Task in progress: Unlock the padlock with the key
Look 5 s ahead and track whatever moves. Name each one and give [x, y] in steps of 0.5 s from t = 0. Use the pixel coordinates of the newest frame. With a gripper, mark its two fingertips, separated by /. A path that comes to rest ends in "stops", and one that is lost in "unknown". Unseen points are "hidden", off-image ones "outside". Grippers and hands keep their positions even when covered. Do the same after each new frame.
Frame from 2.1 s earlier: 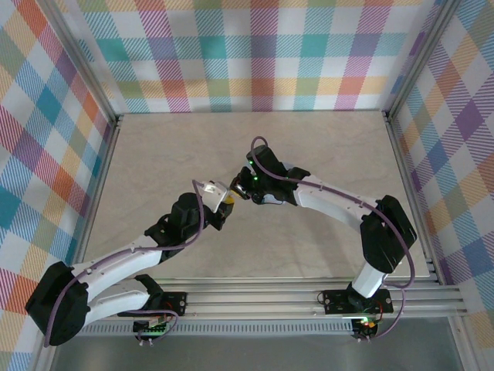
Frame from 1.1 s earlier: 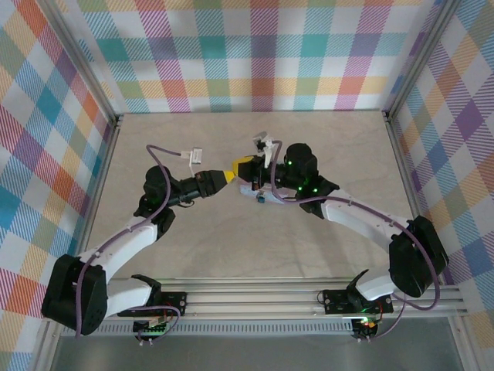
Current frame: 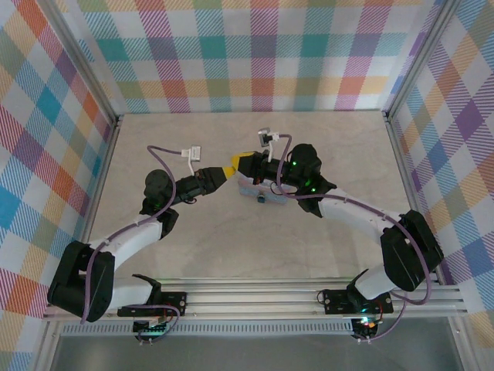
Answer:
small silver key: [234, 169] [234, 170] [232, 176] [228, 190] [225, 202] [225, 203] [225, 208] [229, 209] [241, 206] [250, 203] [252, 200]
light blue tin box: [267, 181] [267, 181] [267, 181] [267, 181] [267, 179] [267, 179] [268, 176] [265, 176] [258, 180] [254, 182] [253, 182]
robot's left gripper: [232, 170]/[233, 170] [232, 169]/[232, 169] [230, 174]/[230, 174] [225, 193]/[225, 193] [222, 205]/[222, 205] [222, 206]/[222, 206] [222, 210]/[223, 210] [227, 218]/[227, 218] [242, 214]/[242, 214] [247, 206]/[248, 206] [251, 201]/[251, 201]
robot's right gripper: [232, 159]/[232, 159] [231, 159]/[231, 159] [233, 162]/[237, 161] [245, 194]/[258, 194] [252, 200]/[266, 201] [255, 196]/[267, 197] [261, 194]/[267, 195] [264, 193]/[269, 194] [259, 194]/[263, 196] [256, 195]/[260, 197] [255, 193]/[259, 196]

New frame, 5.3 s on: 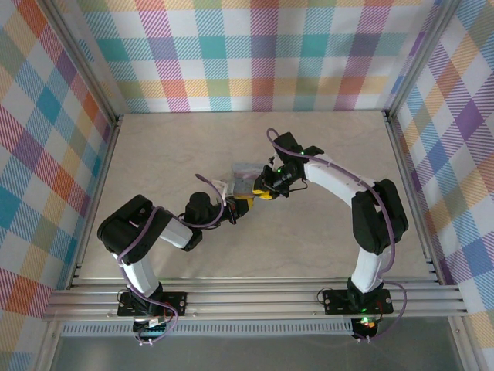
small silver key: [254, 198] [255, 196] [258, 207] [260, 211] [262, 215] hidden hidden hidden [269, 219] [271, 214] [272, 213]
small teal padlock: [258, 195] [259, 193] [260, 205] [263, 208] [264, 210] [266, 212] hidden hidden hidden [276, 210] [276, 209]
light blue tin box: [252, 182] [253, 179] [259, 180] [261, 182] [262, 184] [264, 187] [265, 188] [265, 188] [267, 190] [270, 188] [270, 186]
robot's left gripper: [252, 200]/[252, 200] [254, 196]/[254, 196] [257, 208]/[257, 208] [258, 212]/[258, 212] [259, 217]/[259, 217] [260, 219]/[261, 219] [260, 220]/[260, 220] [263, 220]/[263, 220] [258, 215]/[266, 220] [242, 213]/[253, 217] [225, 212]/[239, 216]
robot's right gripper: [255, 193]/[259, 195] [254, 192]/[258, 194] [256, 201]/[263, 205] [259, 201]/[271, 210] [255, 201]/[268, 210] [257, 204]/[271, 213] [264, 211]/[274, 217] [266, 213]/[269, 215] [272, 215]/[273, 216] [278, 208]/[279, 209] [277, 206]/[278, 207]

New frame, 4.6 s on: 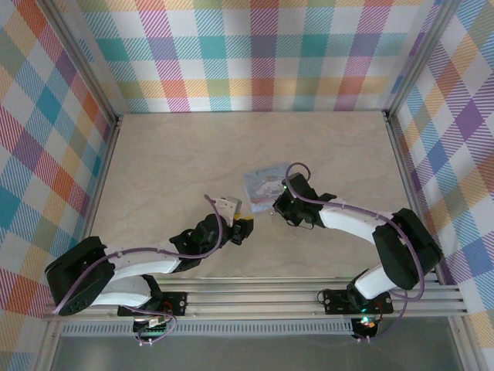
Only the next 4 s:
small silver key: [272, 213] [272, 213] [275, 203] [215, 210] [200, 213] stops
small teal padlock: [276, 210] [276, 209] [278, 199] [217, 204] [200, 206] stops
robot's left gripper: [240, 213]/[251, 217] [218, 210]/[239, 217] [187, 192]/[218, 194] [156, 205]/[188, 201] [150, 212]/[182, 208] [159, 202]/[190, 200] [166, 179]/[194, 179] [150, 187]/[176, 183] [158, 183]/[184, 181]
robot's right gripper: [278, 207]/[279, 208] [279, 204]/[280, 205] [279, 196]/[280, 197] [211, 201]/[212, 201] [199, 203]/[206, 203] [212, 174]/[236, 170] [312, 174]/[340, 173] [329, 177]/[356, 178] [331, 179]/[357, 181]

